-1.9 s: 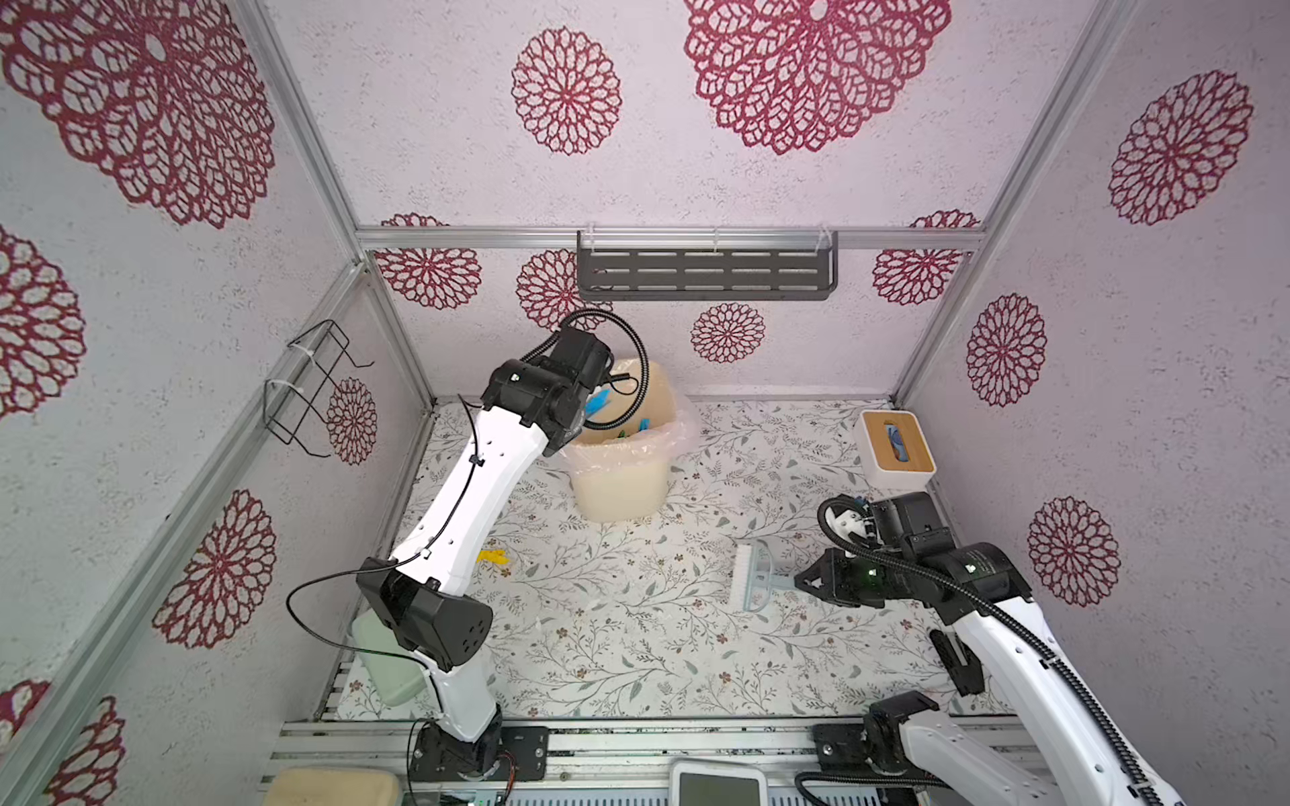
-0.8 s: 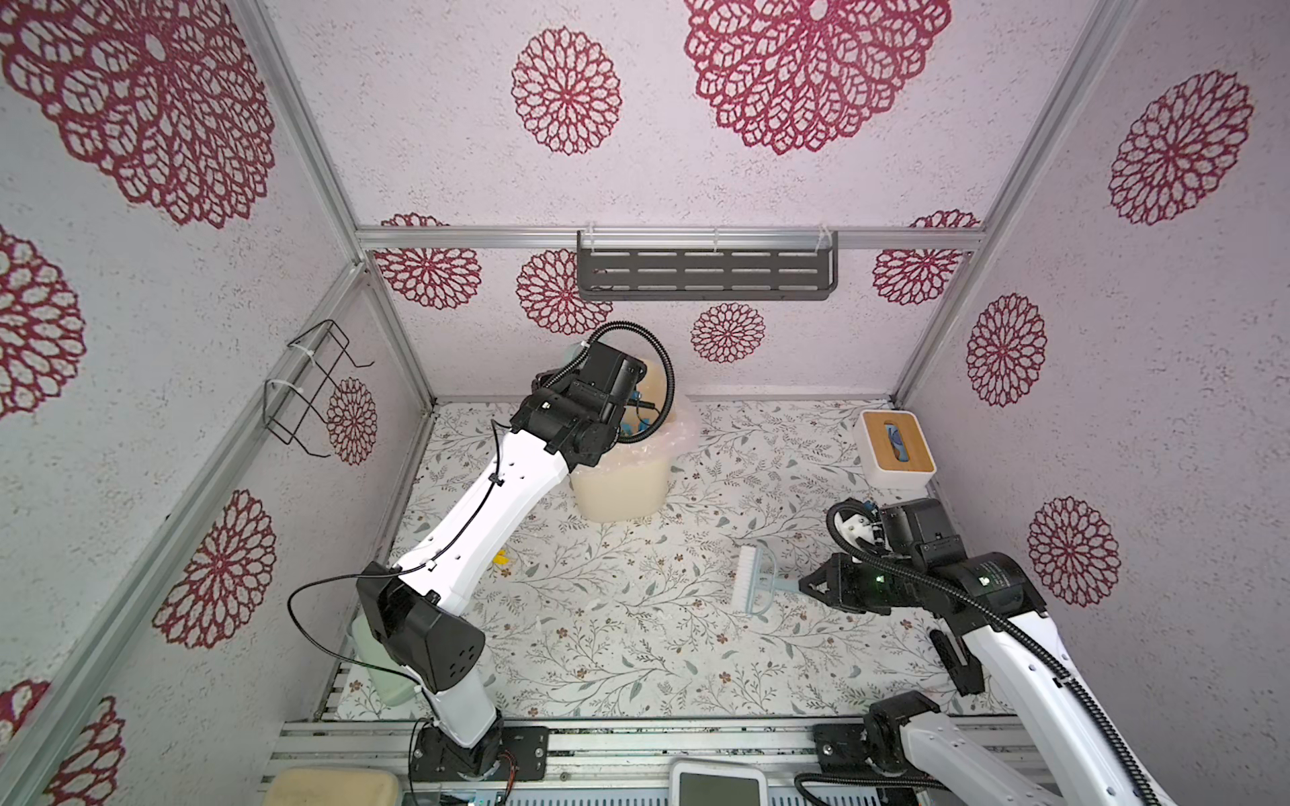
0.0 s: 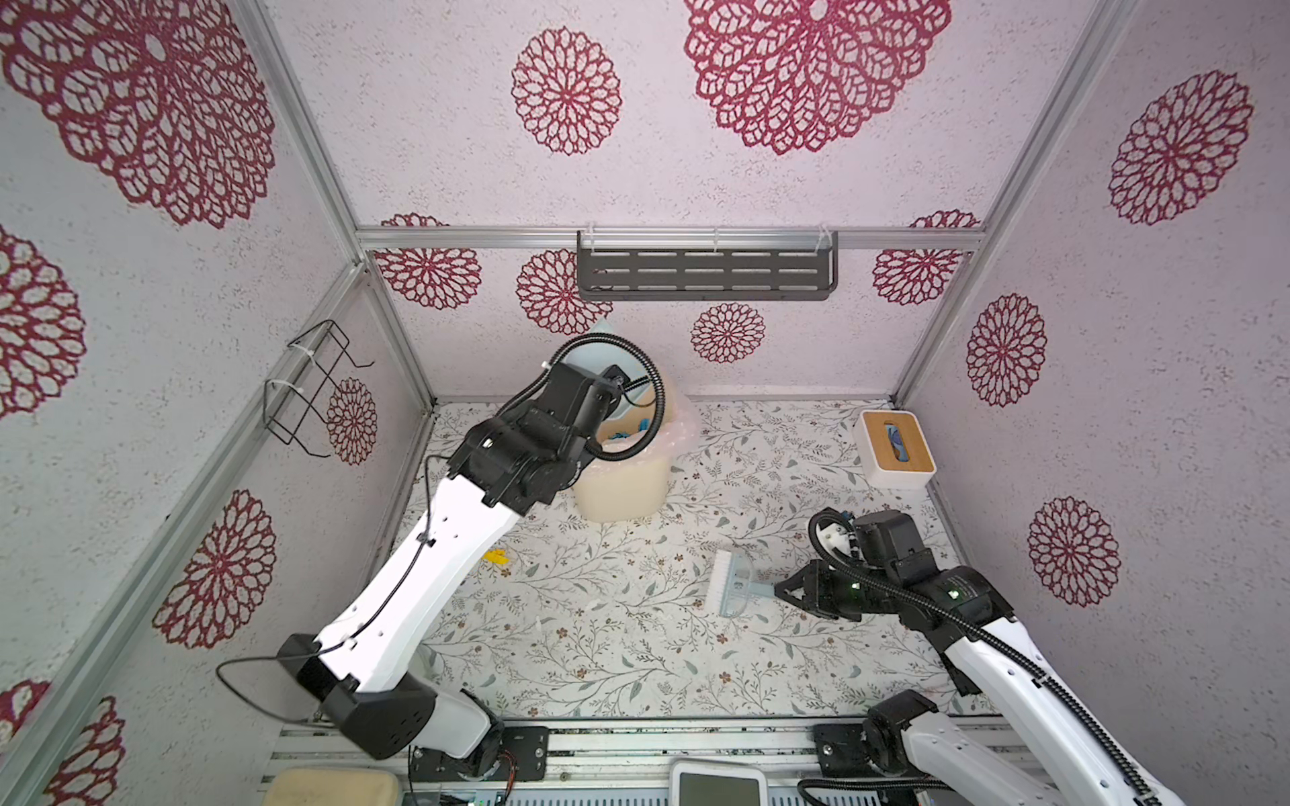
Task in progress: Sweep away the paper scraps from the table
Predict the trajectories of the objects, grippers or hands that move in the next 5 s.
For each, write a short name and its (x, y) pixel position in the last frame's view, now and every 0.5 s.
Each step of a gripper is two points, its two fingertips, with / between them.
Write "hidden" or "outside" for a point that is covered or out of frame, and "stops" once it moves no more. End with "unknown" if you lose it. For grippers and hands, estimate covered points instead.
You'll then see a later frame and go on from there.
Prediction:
light blue dustpan: (609, 379) (583, 407) (574, 420) (565, 433) (561, 441) (563, 439) (564, 437) (583, 445) (605, 480) (627, 529) (649, 583)
light blue hand brush: (734, 584) (645, 584) hidden hidden hidden hidden (609, 588) (577, 600) (621, 613) (713, 621) (761, 610)
yellow paper scrap: (494, 558) (494, 558) (494, 558) (494, 558) (514, 566) (564, 586) (615, 607) (621, 615) (629, 600) (713, 631) (735, 636)
robot's left gripper: (552, 418)/(560, 425) (537, 476)/(547, 480) (528, 498)/(538, 501) (521, 506)/(530, 509) (521, 508)/(531, 511) (521, 504)/(531, 508) (525, 503)/(535, 506) (545, 511)/(554, 514) (562, 542)/(570, 546) (578, 589)/(587, 594) (594, 639)/(602, 645)
robot's right gripper: (776, 591)/(780, 592) (684, 590)/(687, 591) (589, 569)/(591, 570) (535, 556)/(537, 557) (514, 548)/(516, 550) (548, 567)/(550, 569) (638, 595)/(641, 597) (607, 597)/(610, 598) (660, 607)/(663, 608) (756, 613)/(760, 614) (795, 587)/(799, 587)

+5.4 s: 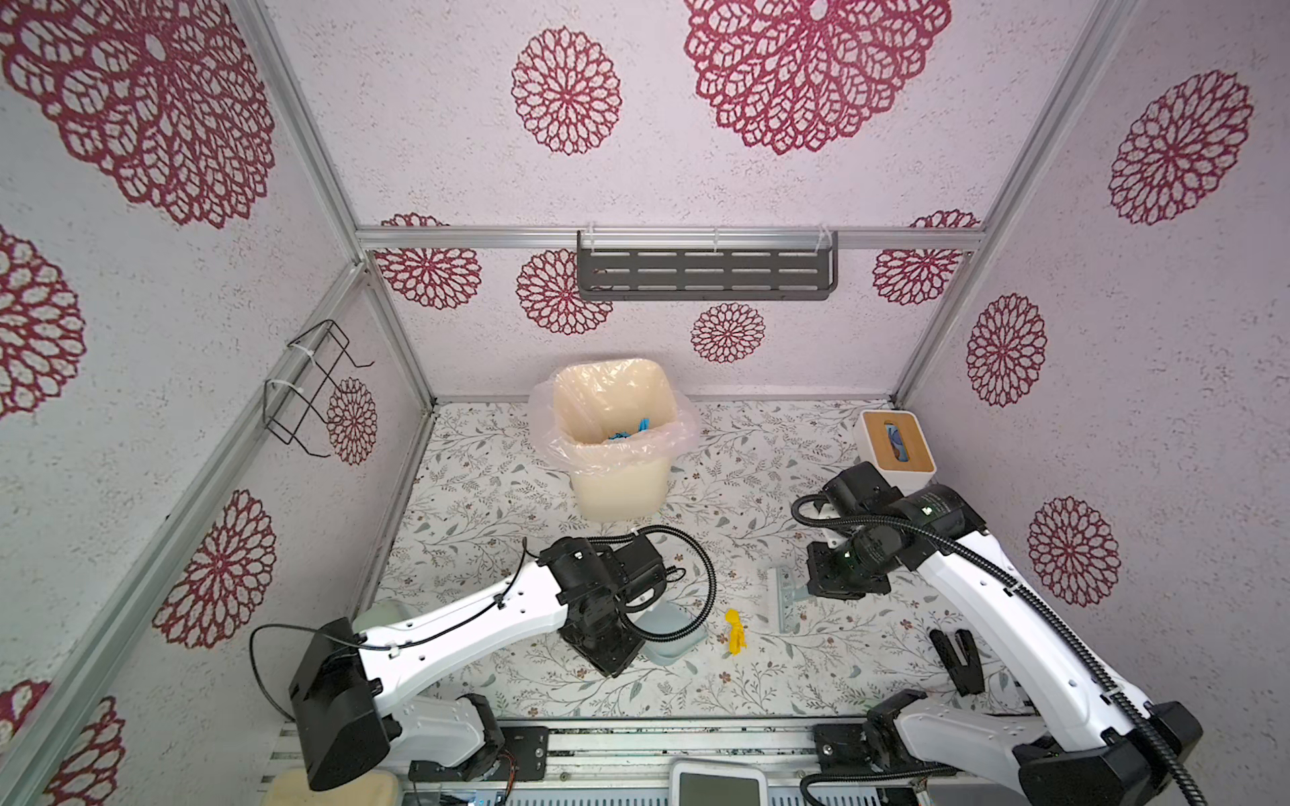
light blue dustpan: (667, 629) (680, 634) (693, 639) (703, 643) (701, 644) (699, 644) (695, 645) (691, 643) (698, 630) (702, 597) (670, 525)
light blue hand brush: (786, 596) (775, 599) (764, 602) (754, 606) (742, 614) (730, 622) (721, 627) (722, 620) (755, 588) (783, 570) (785, 566)
yellow paper scrap: (734, 633) (734, 633) (734, 633) (731, 634) (720, 639) (708, 644) (697, 647) (691, 645) (704, 631) (712, 594) (675, 523)
robot's left gripper: (613, 665)/(620, 671) (626, 672)/(633, 679) (634, 671)/(640, 679) (634, 670)/(640, 678) (635, 668)/(640, 676) (635, 666)/(640, 675) (634, 666)/(639, 674) (637, 663)/(642, 670) (645, 650)/(651, 658) (650, 622)/(656, 630) (628, 568)/(636, 575)
robot's right gripper: (813, 589)/(817, 589) (808, 587)/(813, 586) (783, 585)/(788, 584) (774, 596)/(779, 595) (742, 604)/(747, 603) (753, 598)/(758, 598) (733, 607)/(737, 607) (752, 599)/(756, 599) (787, 584)/(792, 585) (821, 572)/(826, 574) (816, 581)/(820, 583)

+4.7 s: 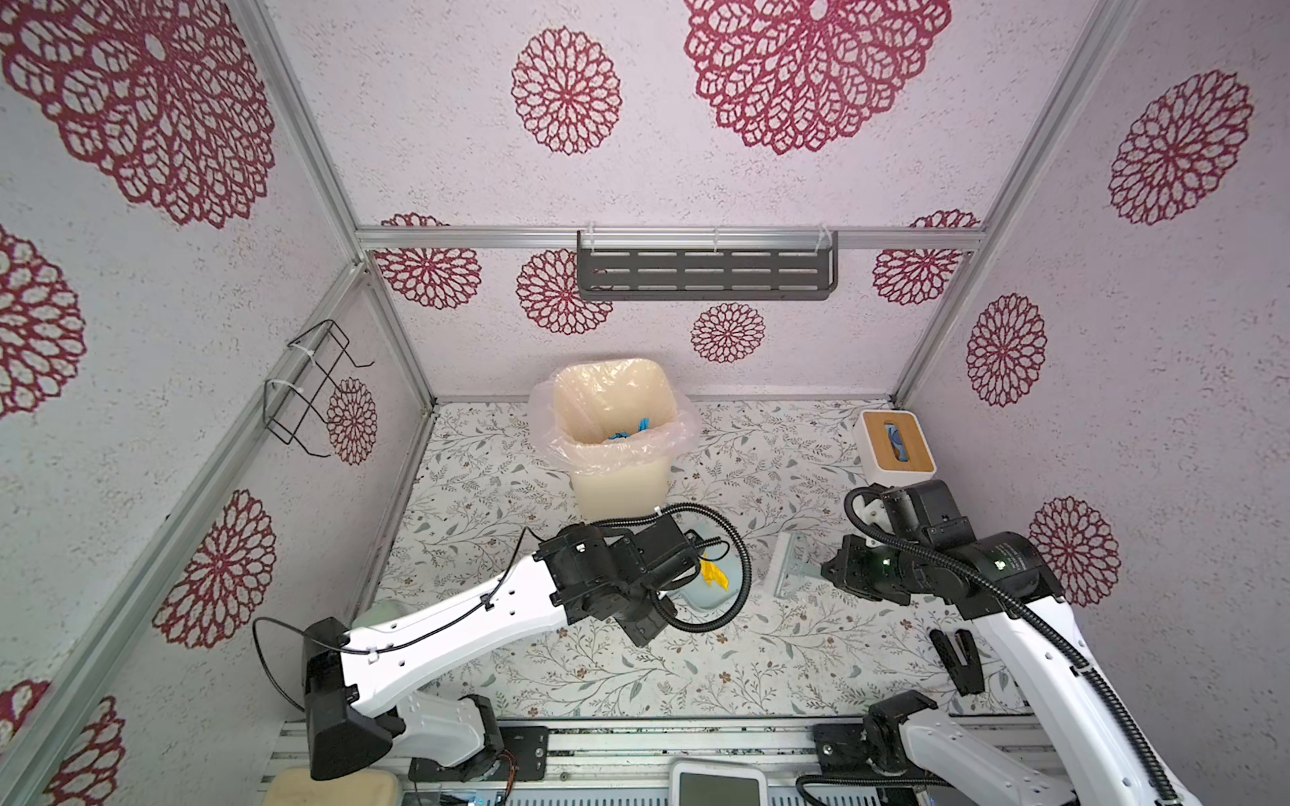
light blue dustpan: (703, 580) (648, 488) (610, 425) (599, 403) (601, 393) (609, 383) hidden (588, 379) (585, 362) (565, 374) (515, 443)
light blue hand brush: (792, 566) (781, 566) (774, 565) (776, 563) (774, 566) (772, 568) (772, 568) (772, 568) (775, 561) (793, 531) (811, 531)
yellow paper scrap: (713, 574) (649, 489) (606, 430) (593, 411) hidden hidden hidden (633, 429) hidden (635, 427) (635, 427)
robot's left gripper: (647, 604)/(654, 612) (603, 531)/(612, 537) (542, 464)/(551, 468) (527, 424)/(535, 429) (537, 404)/(543, 412) (546, 395)/(548, 404) (543, 385)/(544, 394) (544, 384)/(544, 393) (535, 367)/(538, 376) (520, 444)/(530, 448) (500, 522)/(511, 522)
robot's right gripper: (825, 572)/(829, 573) (815, 577)/(819, 578) (817, 572)/(820, 574) (819, 572)/(822, 574) (817, 577)/(821, 579) (816, 578)/(819, 580) (818, 579)/(821, 581) (819, 580)/(822, 582) (816, 579)/(820, 580) (835, 538)/(837, 541) (843, 550)/(845, 553)

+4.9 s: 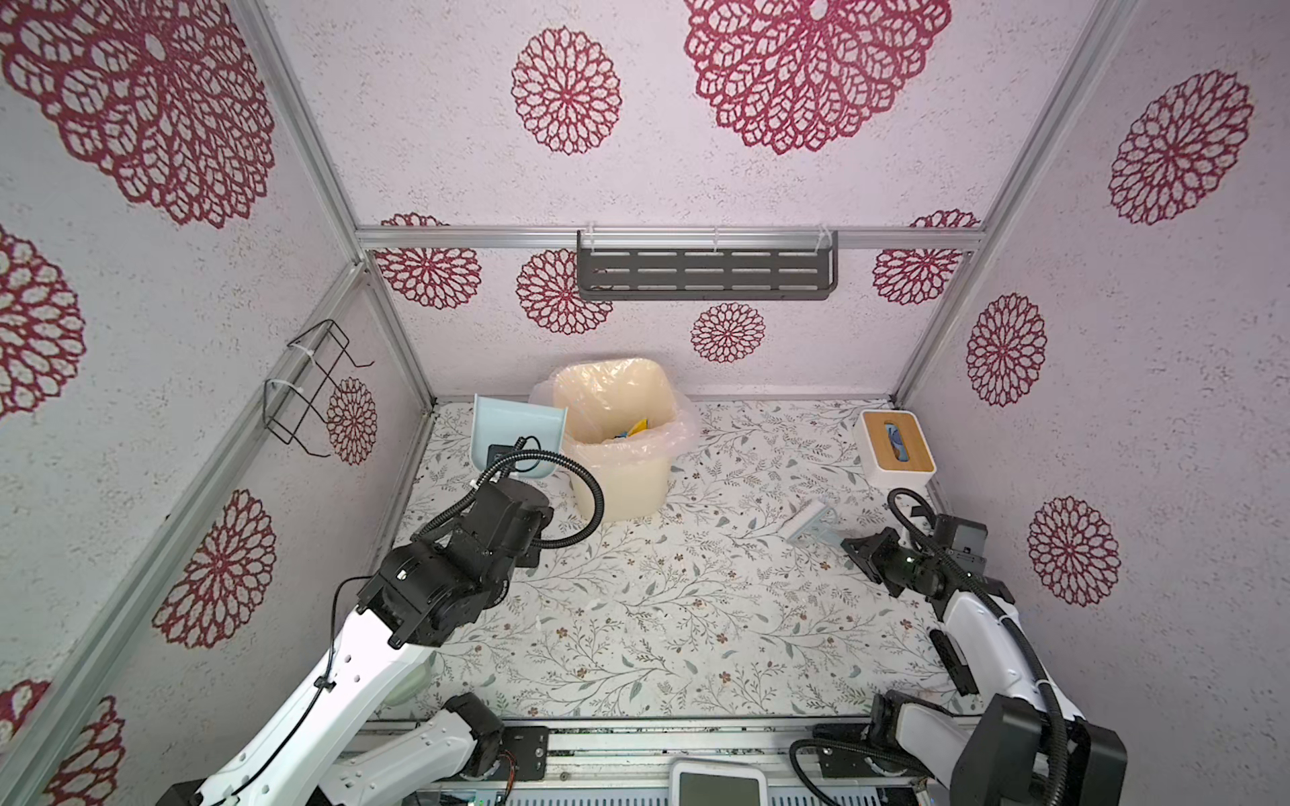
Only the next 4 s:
light blue dustpan: (518, 435) (502, 474) (512, 503) hidden hidden (540, 526) stops
light blue hand brush: (812, 528) (807, 544) (804, 550) (804, 550) (805, 551) (808, 554) hidden hidden hidden
robot's left gripper: (504, 513)/(515, 513) (500, 548)/(510, 545) (522, 573)/(531, 569) (545, 573)/(552, 570) (526, 575)/(566, 553) (481, 534)/(532, 517) (458, 503)/(510, 496) (448, 506)/(496, 497) unknown
robot's right gripper: (845, 544)/(846, 546) (842, 563)/(848, 574) (858, 549)/(882, 577) (858, 532)/(898, 566) (844, 530)/(888, 556) (831, 520)/(881, 530) (822, 521)/(873, 524) (818, 517)/(870, 518) unknown

